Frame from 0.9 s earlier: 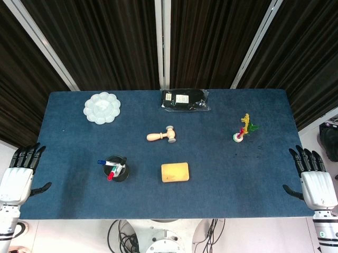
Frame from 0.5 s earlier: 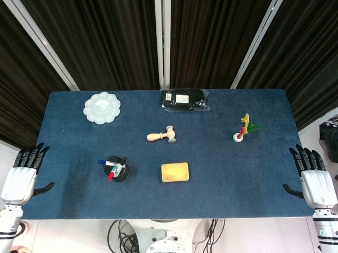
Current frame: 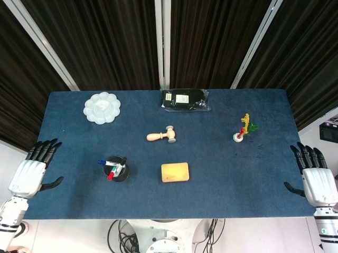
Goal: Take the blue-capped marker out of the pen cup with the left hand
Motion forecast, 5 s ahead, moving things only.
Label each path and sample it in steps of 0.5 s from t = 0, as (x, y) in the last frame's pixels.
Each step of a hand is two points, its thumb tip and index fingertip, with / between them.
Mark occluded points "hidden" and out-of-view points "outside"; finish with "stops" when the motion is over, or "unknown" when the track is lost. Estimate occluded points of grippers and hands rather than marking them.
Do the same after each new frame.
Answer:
blue-capped marker: (110, 163) (110, 163) (110, 163) (110, 163) (110, 163) (110, 163) (110, 163) (111, 163) (107, 160) (104, 153) (116, 144)
left robot hand: (63, 178)/(62, 142) (87, 169)/(94, 137) (93, 168)/(100, 146) (98, 167)/(103, 152) (102, 164)/(103, 156) (103, 162)/(104, 159) (104, 162)/(104, 159) (104, 164)/(104, 160) (96, 162)/(96, 157) (91, 155)/(91, 150) (104, 145)/(104, 140)

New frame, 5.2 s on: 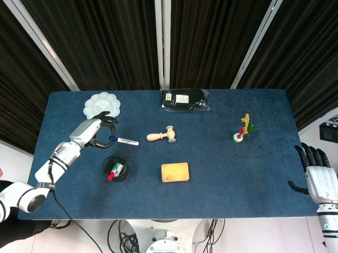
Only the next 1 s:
blue-capped marker: (124, 141) (115, 142) (110, 145)
left robot hand: (114, 141)/(114, 135) (106, 138)/(111, 127) (84, 139)/(84, 110)

